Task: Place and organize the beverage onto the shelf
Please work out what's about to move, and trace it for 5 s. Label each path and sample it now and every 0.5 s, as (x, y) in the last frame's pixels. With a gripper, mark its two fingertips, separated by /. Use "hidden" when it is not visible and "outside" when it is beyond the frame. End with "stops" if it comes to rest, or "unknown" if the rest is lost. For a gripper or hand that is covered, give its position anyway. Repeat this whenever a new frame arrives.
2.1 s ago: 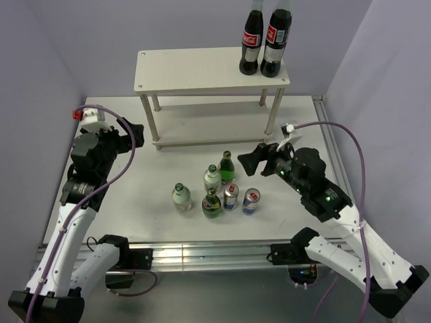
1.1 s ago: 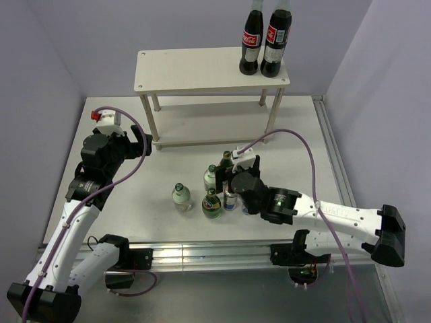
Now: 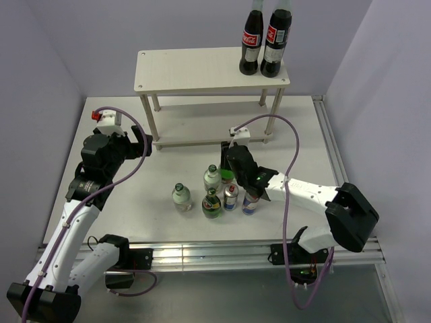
green glass bottle: (226, 168) (229, 161) (240, 133) (250, 117) (248, 112) stops
robot's right gripper: (223, 152)/(233, 151) (226, 149)/(234, 149) (241, 116)/(248, 117) (255, 100)/(262, 101) (253, 96)/(259, 97) (246, 94)/(264, 98) (232, 103)/(255, 105) (216, 151)/(240, 147) (205, 192)/(227, 184) (201, 197)/(222, 189) (203, 194)/(216, 190)

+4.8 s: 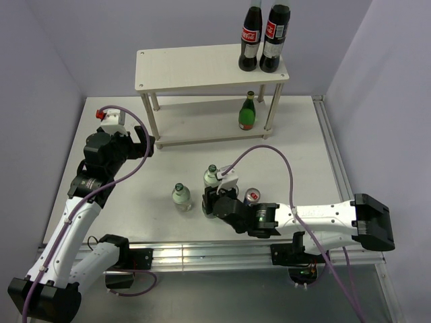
green glass bottle with yellow label: (211, 204) (209, 204) (210, 204) (207, 184) (212, 145) (220, 126) (226, 117) (231, 112) (235, 111) stops
robot's right gripper: (203, 195)/(217, 190) (205, 191)/(214, 188) (205, 193)/(213, 190) (207, 171)/(215, 168) (215, 124)/(225, 122) (220, 107)/(228, 106) (225, 102)/(233, 102) (230, 96)/(237, 96) (236, 96)/(243, 96) (229, 95)/(249, 96) (221, 108)/(245, 108)

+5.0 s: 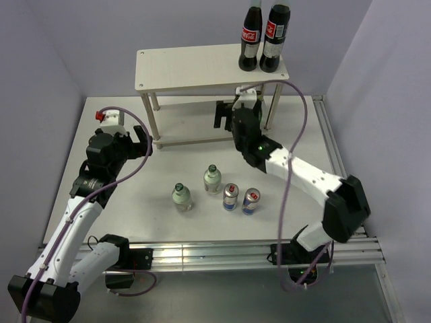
clear glass bottle: (182, 198) (182, 198) (182, 198) (182, 198) (182, 198) (181, 193) hidden hidden hidden hidden (176, 118)
robot's left gripper: (127, 139)/(151, 137) (156, 164)/(179, 163) (173, 203)/(198, 203) (172, 202)/(195, 201) (174, 191)/(196, 189) (176, 187)/(193, 186) (173, 156)/(190, 154) (173, 128)/(189, 127) (170, 120)/(186, 117) (164, 119)/(185, 115) (167, 126)/(190, 123)
robot's right gripper: (219, 111)/(244, 110) (213, 163)/(237, 157) (221, 172)/(245, 166) (228, 174)/(252, 169) (234, 178)/(257, 173) (236, 178)/(259, 173) stops

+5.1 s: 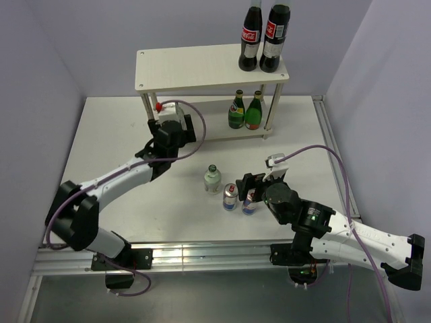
clear glass bottle: (212, 180) (212, 180) (212, 180) hidden hidden hidden hidden hidden hidden hidden (202, 118)
robot's left gripper: (167, 130)/(190, 127) (190, 185)/(211, 192) (196, 190)/(217, 197) (203, 179)/(224, 185) (205, 170)/(220, 174) (203, 151)/(219, 154) (201, 123)/(217, 124) (195, 117)/(210, 116) (192, 113)/(213, 112) (194, 125)/(216, 125) (186, 137)/(211, 138)

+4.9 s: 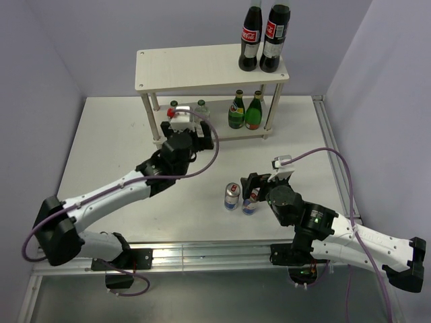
blue and silver Red Bull can: (232, 196) (232, 196) (232, 196) (226, 188) (214, 181) (206, 179) (201, 173) (184, 91) (172, 55) stops
blue and silver Red Bull can: (251, 201) (251, 201) (251, 201) (251, 201) (251, 201) (251, 200) (251, 200) (252, 197) (255, 191) (260, 184) (253, 151)
robot's left gripper: (185, 129)/(210, 130) (200, 202)/(220, 213) (219, 200)/(239, 210) (224, 186)/(237, 190) (214, 177)/(226, 180) (207, 179)/(219, 181) (201, 176)/(214, 178) (186, 84)/(202, 84) (169, 58)/(185, 57) (163, 59)/(186, 58) (151, 74)/(177, 72)
robot's right gripper: (242, 178)/(265, 175) (249, 184)/(272, 183) (249, 188)/(269, 190) (245, 192)/(265, 195) (240, 199)/(263, 200) (241, 197)/(260, 199) (245, 194)/(259, 197) (243, 192)/(258, 194) (247, 186)/(262, 188) (253, 180)/(268, 181) (243, 152)/(261, 152)

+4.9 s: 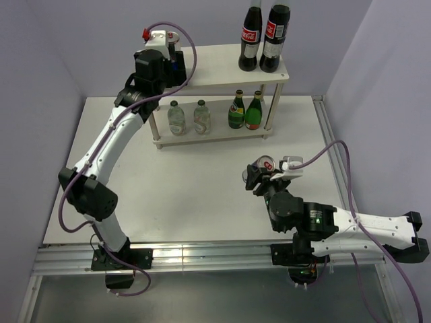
blue and silver Red Bull can: (258, 170) (238, 97) (210, 59) (199, 56) (194, 57) stops
robot's left gripper: (157, 71)/(183, 70) (134, 99)/(161, 96) (139, 129)/(164, 128) (140, 130)/(165, 129) (140, 131)/(165, 130) (140, 131)/(165, 130) (141, 131)/(166, 130) (141, 131)/(165, 130) (139, 134)/(165, 134) (121, 140)/(147, 141) (121, 143)/(147, 144)
robot's right gripper: (249, 164)/(266, 165) (228, 92)/(248, 91) (197, 52)/(216, 49) (191, 55)/(208, 53) (185, 54)/(202, 52) (183, 54)/(203, 52) (182, 67)/(206, 64) (186, 79)/(210, 76) (214, 153)/(238, 143) (287, 160)/(309, 155) (292, 161)/(315, 158)

